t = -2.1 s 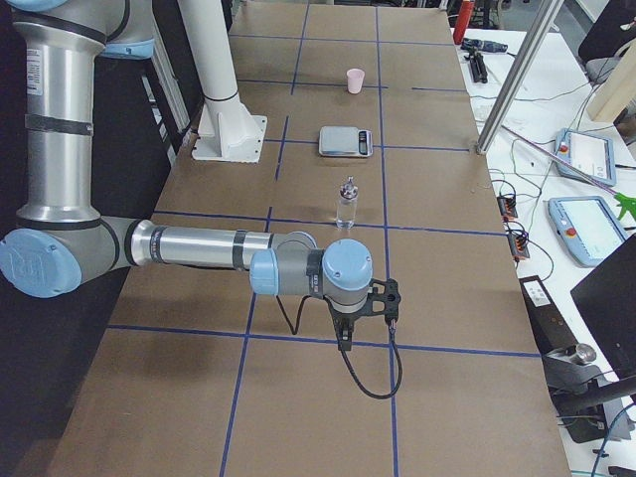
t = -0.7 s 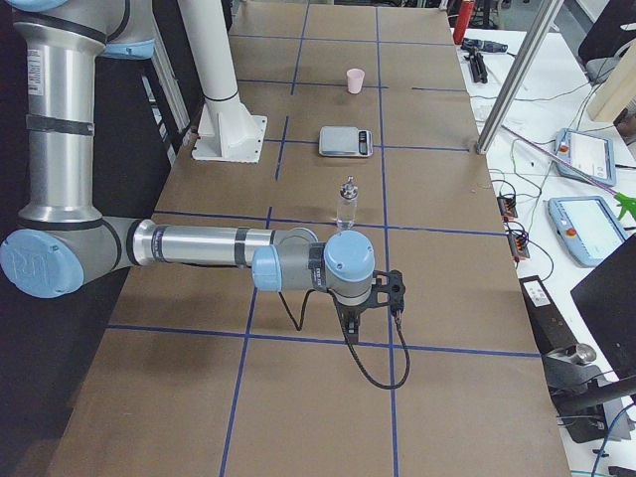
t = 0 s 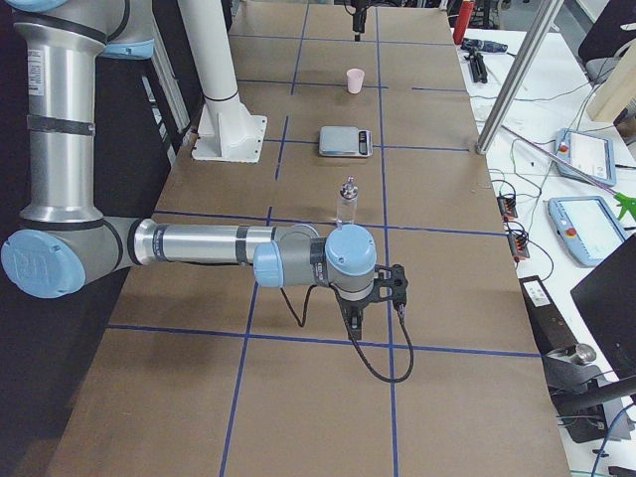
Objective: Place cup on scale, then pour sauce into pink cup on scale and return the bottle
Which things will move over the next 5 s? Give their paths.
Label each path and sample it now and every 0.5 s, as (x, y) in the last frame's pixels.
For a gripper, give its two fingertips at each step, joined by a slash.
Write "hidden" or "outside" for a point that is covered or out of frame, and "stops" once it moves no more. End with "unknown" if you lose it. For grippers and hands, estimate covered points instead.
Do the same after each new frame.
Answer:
robot's left gripper: (359, 34)/(355, 41) (363, 47)/(363, 57) (362, 56)/(364, 66) (357, 61)/(358, 72) (351, 66)/(352, 77) (349, 69)/(350, 78) (349, 73)/(350, 77) (349, 67)/(349, 68) (353, 51)/(354, 51) (350, 66)/(351, 67) (344, 93)/(344, 94)
robot's right gripper: (355, 294)/(355, 330) (355, 293)/(356, 329) (356, 292)/(357, 328) (356, 292)/(357, 328) (356, 292)/(357, 328) (356, 291)/(357, 327) (357, 289)/(358, 325) (360, 281)/(361, 317) (370, 258)/(371, 293) (367, 205)/(365, 236) (348, 160)/(345, 189)

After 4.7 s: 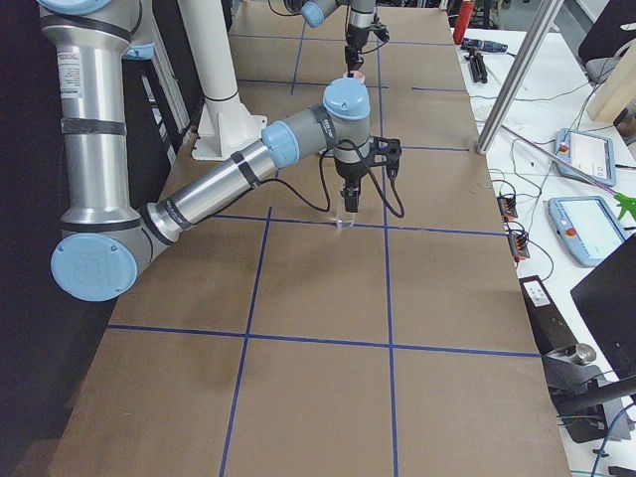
pink cup: (354, 83) hidden hidden (343, 128) stops
robot's left gripper: (347, 80)/(347, 80) (342, 105)/(342, 106) (337, 118)/(337, 118) (338, 122)/(338, 123) (336, 118)/(340, 125) (342, 106)/(349, 117) (351, 91)/(358, 101) (356, 82)/(364, 91) (352, 64)/(358, 73) (351, 55)/(356, 65) (349, 49)/(352, 59)
robot's right gripper: (357, 181)/(354, 210) (342, 146)/(340, 175) (335, 136)/(332, 163) (333, 136)/(330, 163) (331, 135)/(328, 161) (324, 139)/(320, 163) (315, 140)/(310, 163) (311, 155)/(309, 178) (318, 170)/(319, 193) (322, 178)/(323, 201) (325, 183)/(325, 205)

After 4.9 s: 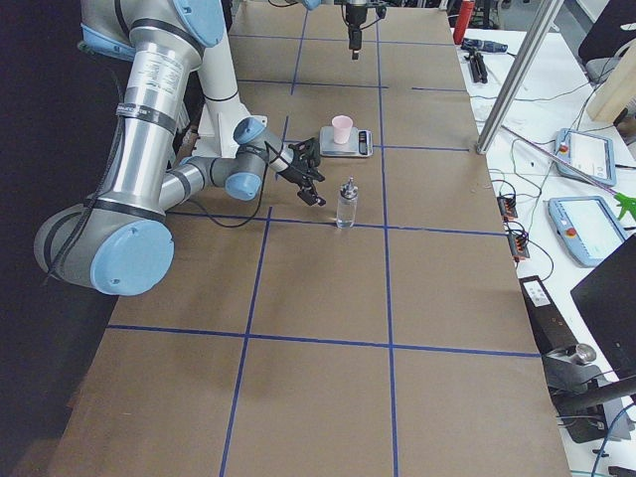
clear glass sauce bottle with metal spout: (347, 206) (347, 206) (347, 206) (347, 206) (347, 206) (347, 206) (347, 206) (348, 206) (349, 204) (354, 193) (360, 178)
robot's left gripper: (349, 51)/(352, 60) (351, 44)/(353, 54) (353, 42)/(354, 52) stops
robot's right gripper: (323, 182)/(324, 204) (330, 187)/(330, 207) (334, 185)/(335, 205) (336, 195)/(337, 215) (336, 199)/(337, 219) (340, 196)/(342, 214) (345, 196)/(347, 215) (350, 196)/(352, 215) (354, 196)/(356, 214) (359, 190)/(361, 203) (367, 172)/(371, 184)

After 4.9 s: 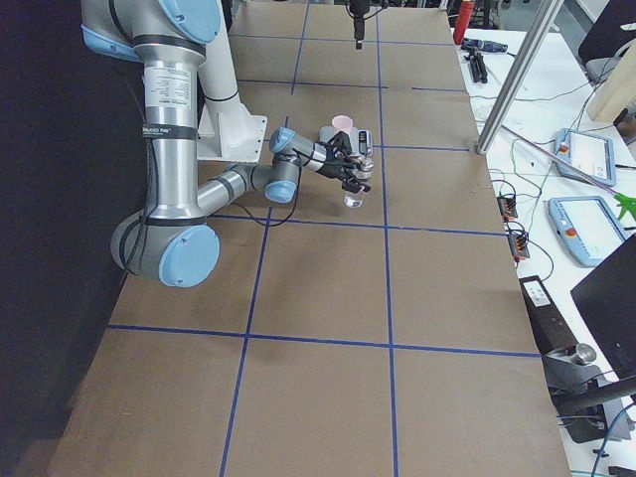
clear glass sauce bottle with metal spout: (359, 182) (364, 165) (368, 149) (369, 140) (365, 140) (362, 140) (359, 141) (355, 142) (353, 143) (356, 141) (356, 137)
robot's left gripper: (354, 40)/(356, 50) (363, 29)/(363, 39) (377, 6)/(372, 17) outside/(377, 2) outside stops
robot's right gripper: (365, 177)/(369, 189) (374, 156)/(380, 166) (377, 144)/(384, 150) (372, 138)/(380, 141) (368, 140)/(375, 140) (365, 141)/(371, 141) (356, 143)/(362, 142) (356, 145)/(361, 143) (359, 143)/(363, 139) (360, 141)/(364, 132) (359, 138)/(362, 125)

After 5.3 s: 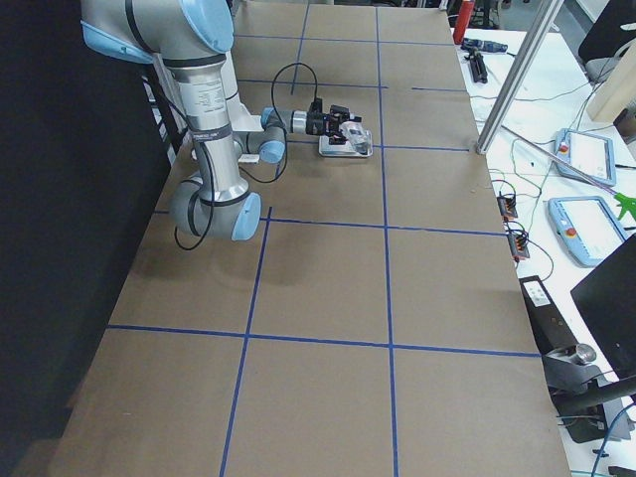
robot's right gripper: (360, 136)/(362, 121) (360, 136)/(362, 119) (361, 134)/(361, 117) (361, 134)/(360, 116) (360, 132)/(360, 114) (360, 134)/(360, 117) (359, 136)/(361, 122) (358, 136)/(361, 126) (358, 126)/(361, 122) (358, 120)/(360, 122) (360, 131)/(362, 137)

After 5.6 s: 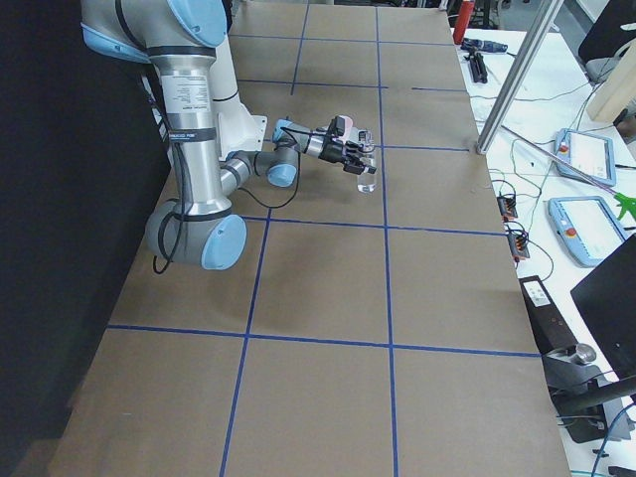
clear glass sauce bottle with metal spout: (366, 163) (370, 183) (368, 192) (365, 199) (362, 206) (360, 205) (358, 204) stops
robot's right gripper: (374, 161)/(375, 172) (379, 181)/(378, 195) (375, 191)/(373, 205) (372, 201)/(370, 215) (371, 201)/(369, 215) (368, 201)/(366, 215) (367, 199)/(365, 213) (367, 200)/(365, 214) (366, 198)/(364, 214) (364, 193)/(361, 213) (355, 191)/(353, 210)

